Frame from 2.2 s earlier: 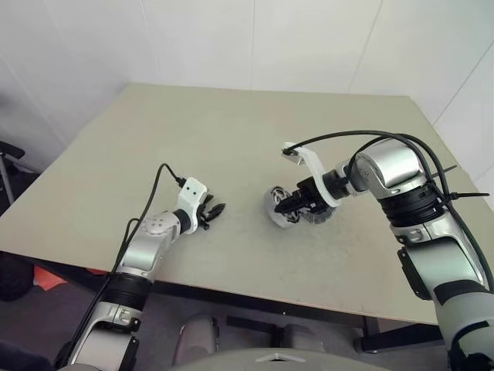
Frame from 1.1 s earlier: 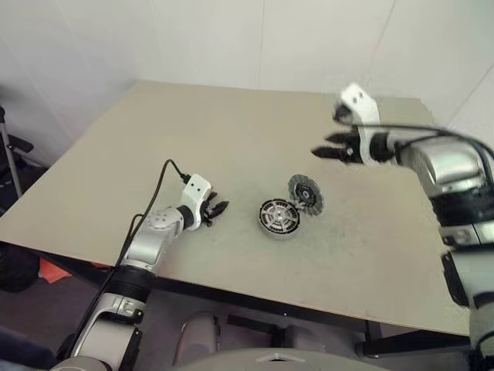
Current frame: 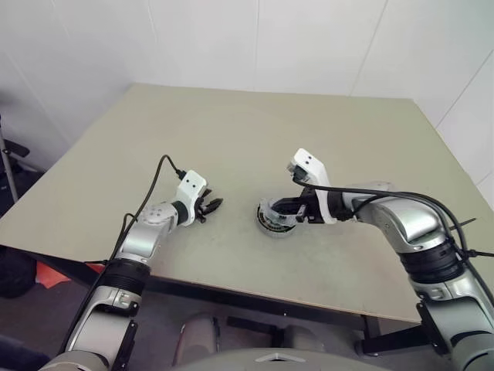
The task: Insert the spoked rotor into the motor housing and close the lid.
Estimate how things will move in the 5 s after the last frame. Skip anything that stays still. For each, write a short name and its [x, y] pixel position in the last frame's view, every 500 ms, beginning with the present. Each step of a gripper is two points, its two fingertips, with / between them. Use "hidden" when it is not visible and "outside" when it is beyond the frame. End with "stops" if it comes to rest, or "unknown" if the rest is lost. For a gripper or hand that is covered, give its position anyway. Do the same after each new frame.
left gripper: [223, 199]/[211, 190] [226, 193]/[214, 184] [229, 192]/[218, 183] [231, 194]/[220, 184] [229, 194]/[218, 185] [228, 194]/[217, 185] [232, 193]/[221, 184] [249, 187]/[237, 179] [295, 196]/[288, 194] [291, 206]/[285, 202] [278, 206]/[273, 204]
right gripper: [271, 207]/[276, 203] [271, 202]/[275, 198] [272, 206]/[280, 194] [272, 222]/[284, 199] [271, 223]/[283, 200] [272, 221]/[282, 200] [276, 223]/[284, 201] [276, 222]/[285, 199] [273, 220]/[283, 199] stops

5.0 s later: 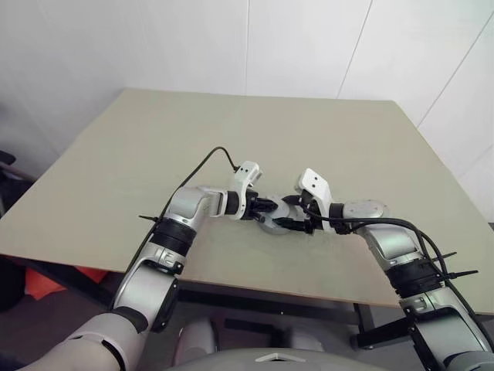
round gray motor housing: [278, 216] [279, 221] [279, 224] [279, 224] [279, 222] [278, 222] [276, 220] [271, 218] [270, 211] [268, 180] [246, 148]
gray hinged lid: [278, 212] [279, 217] [279, 220] [279, 220] [279, 219] [278, 218] [276, 216] [271, 212] [270, 206] [267, 177] [245, 144]
left gripper: [278, 206]/[273, 204] [286, 201]/[280, 200] [282, 201]/[276, 200] [277, 202]/[271, 201] [271, 202]/[267, 203] [270, 202]/[265, 203] [268, 202]/[263, 203] [263, 200]/[258, 201] [253, 191]/[248, 192] [223, 165]/[220, 169] [223, 159]/[219, 168]
right gripper: [272, 220]/[282, 199] [294, 211]/[303, 182] [311, 201]/[325, 180] [317, 210]/[331, 197] [307, 220]/[315, 217] [297, 214]/[306, 218] [276, 212]/[285, 223] [265, 207]/[275, 221] [269, 199]/[278, 213] [269, 166]/[275, 185] [249, 133]/[254, 154]

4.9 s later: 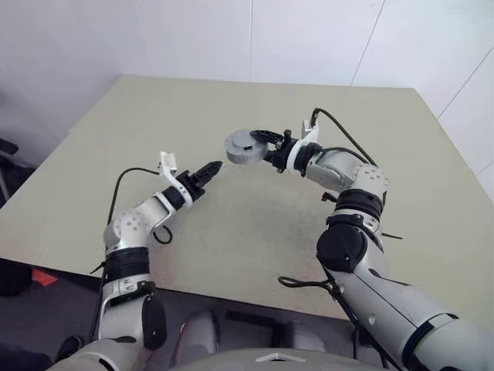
round gray motor housing: [246, 148] [244, 149] [240, 160] [240, 159] [243, 162] [183, 164] [161, 177] [151, 182] [166, 178] [154, 181] [154, 181]
gray hinged lid: [245, 144] [243, 145] [240, 156] [240, 155] [243, 158] [183, 161] [160, 173] [150, 179] [165, 174] [153, 178] [153, 178]
left gripper: [222, 162]/[218, 168] [224, 149]/[222, 167] [232, 143]/[230, 167] [235, 145]/[232, 165] [237, 147]/[234, 166] [173, 152]/[174, 170] [136, 163]/[138, 178] [107, 165]/[108, 179] [164, 112]/[139, 115] [234, 196]/[214, 178] [236, 189]/[216, 171]
right gripper: [249, 133]/[254, 154] [246, 134]/[252, 155] [240, 145]/[248, 163] [240, 143]/[248, 162] [243, 131]/[252, 158] [252, 137]/[262, 158] [250, 139]/[261, 159] [246, 144]/[259, 162] [287, 151]/[306, 140] [313, 183]/[333, 164] [311, 177]/[332, 158]

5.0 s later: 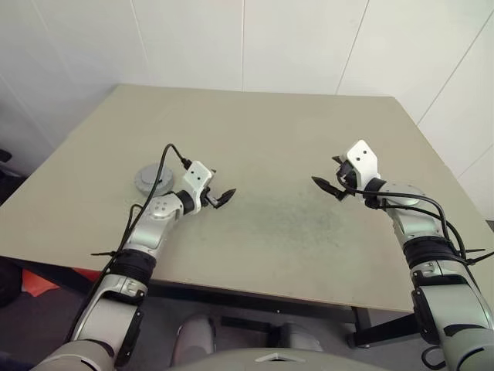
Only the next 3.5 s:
left gripper: [236, 189]/[216, 171] [236, 182]/[215, 165] [238, 180]/[216, 163] [239, 179]/[218, 162] [239, 178]/[218, 162] [242, 174]/[220, 158] [245, 172]/[223, 156] [245, 169]/[222, 153]

